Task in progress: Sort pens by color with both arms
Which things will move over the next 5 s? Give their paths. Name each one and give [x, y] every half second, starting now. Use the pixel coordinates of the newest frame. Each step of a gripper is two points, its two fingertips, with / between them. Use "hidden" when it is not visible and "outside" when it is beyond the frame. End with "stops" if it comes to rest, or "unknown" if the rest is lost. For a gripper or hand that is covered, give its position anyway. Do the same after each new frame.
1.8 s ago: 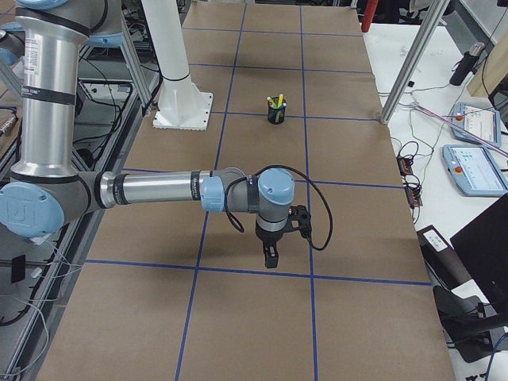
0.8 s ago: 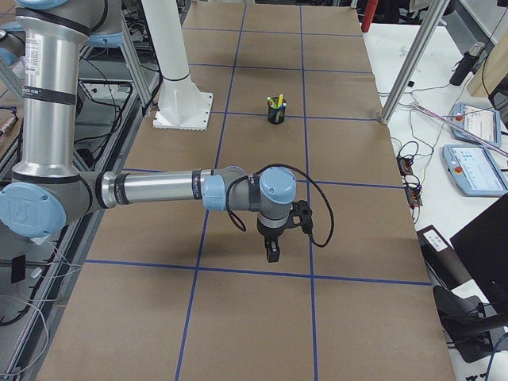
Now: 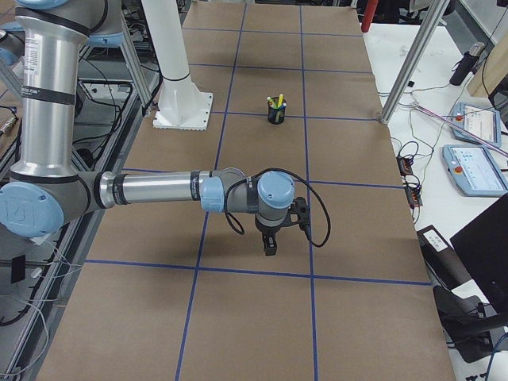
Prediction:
robot's right gripper: [263, 221]/[267, 248] [265, 217]/[270, 244] [273, 205]/[276, 230] [288, 169]/[285, 191] [289, 130]/[282, 148] [282, 103]/[274, 119] [279, 97]/[270, 112] [284, 94]/[273, 106] [290, 91]/[279, 104] [292, 95]/[282, 105] [291, 97]/[282, 106]

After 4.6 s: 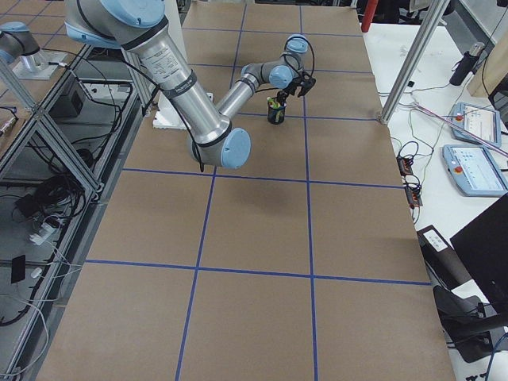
blue marker: [279, 111] [279, 111] [279, 111] [279, 111] [279, 111] [279, 111] [279, 111] [286, 109] [298, 106] [311, 102] [329, 107]
robot's right gripper: [292, 95]/[282, 105] [292, 96]/[283, 106] [294, 96]/[285, 105] [292, 100]/[284, 107] [289, 101]/[282, 108] [287, 102]/[281, 108] [284, 105]/[282, 107] [287, 96]/[285, 98] [297, 87]/[294, 90] [313, 90]/[311, 93] [331, 99]/[330, 102]

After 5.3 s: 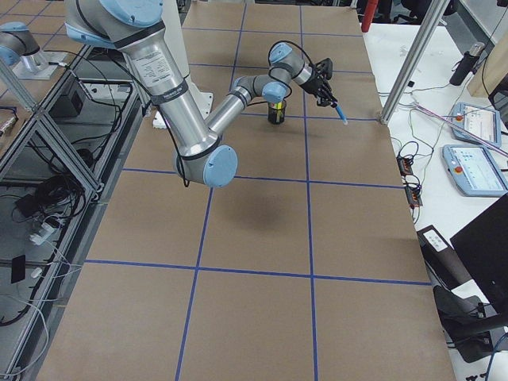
blue marker: [341, 112] [341, 118] [342, 124] [342, 130] [340, 131] [337, 134] [334, 144] [331, 154] [331, 159] stops
robot's left gripper: outside/[276, 1] outside/[276, 1] outside/[276, 0] outside/[276, 0] outside/[276, 0] outside/[276, 0] outside/[276, 0] outside [288, 7]/[290, 10] [288, 31]/[293, 36] [277, 52]/[284, 60]
robot's right gripper: [336, 103]/[336, 106] [340, 109]/[340, 112] [338, 117]/[339, 120] [338, 123]/[338, 126] [336, 124]/[336, 127] [333, 126]/[334, 129] [332, 126]/[333, 132] [328, 114]/[330, 129] [327, 114]/[328, 131] [325, 118]/[322, 137] [323, 129]/[316, 150]

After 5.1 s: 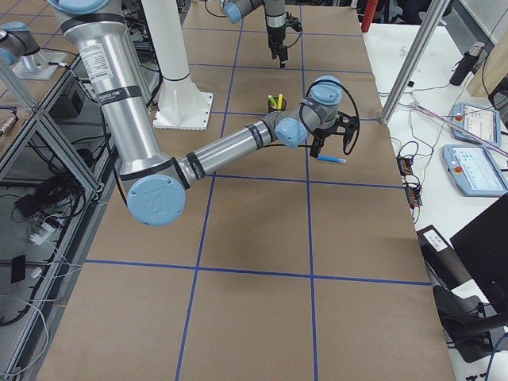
red and white marker: [275, 111] [275, 111] [275, 111] [275, 111] [275, 111] [275, 111] [275, 111] [275, 110] [277, 104] [284, 90] hidden
robot's left gripper: [276, 57]/[283, 65] [281, 75]/[289, 86] [276, 90]/[285, 103] [272, 94]/[281, 107] [272, 96]/[280, 109] [272, 97]/[279, 109] [271, 101]/[276, 109] [273, 104]/[274, 107] [272, 98]/[274, 101] [273, 79]/[274, 81] [295, 87]/[297, 89]
robot's right gripper: [324, 133]/[316, 154] [321, 140]/[312, 161] [322, 142]/[314, 162] stops

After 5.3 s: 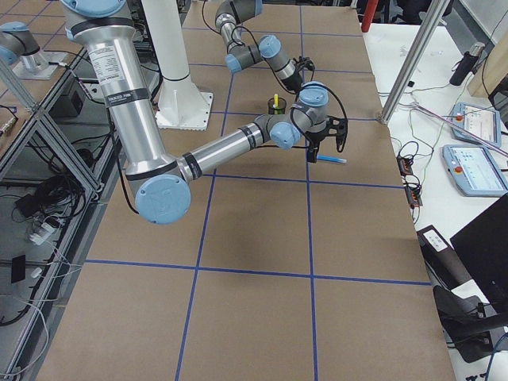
robot's left gripper: [309, 105]/[310, 106] [323, 113]/[324, 114] [327, 116]/[328, 117] [328, 118]/[329, 119] [328, 119]/[329, 121] [328, 120]/[329, 122] [326, 118]/[330, 123] [327, 108]/[334, 113] [316, 82]/[322, 84] [308, 46]/[314, 45] [305, 33]/[312, 31]
robot's right gripper: [319, 142]/[313, 161] [320, 140]/[315, 160] [320, 140]/[315, 159] [319, 142]/[314, 161] [319, 143]/[313, 162] [318, 144]/[313, 163] [318, 144]/[313, 163] [318, 132]/[312, 151] [311, 102]/[303, 119] [291, 88]/[283, 105] [283, 92]/[276, 109]

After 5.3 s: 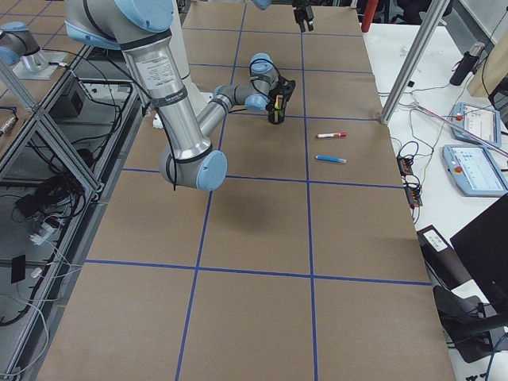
green marker: [275, 110] [275, 110] [275, 110] [275, 110] [276, 110] [280, 105] [293, 94] [307, 82] [316, 86] [324, 95] [332, 104]
robot's right gripper: [282, 93]/[275, 109] [281, 94]/[274, 109] [280, 95]/[274, 109] [280, 97]/[275, 108] [279, 99]/[276, 106] [278, 101]/[277, 104] [282, 92]/[280, 95] [300, 75]/[299, 79] [326, 78]/[325, 82] [338, 91]/[337, 95] [331, 99]/[331, 102]

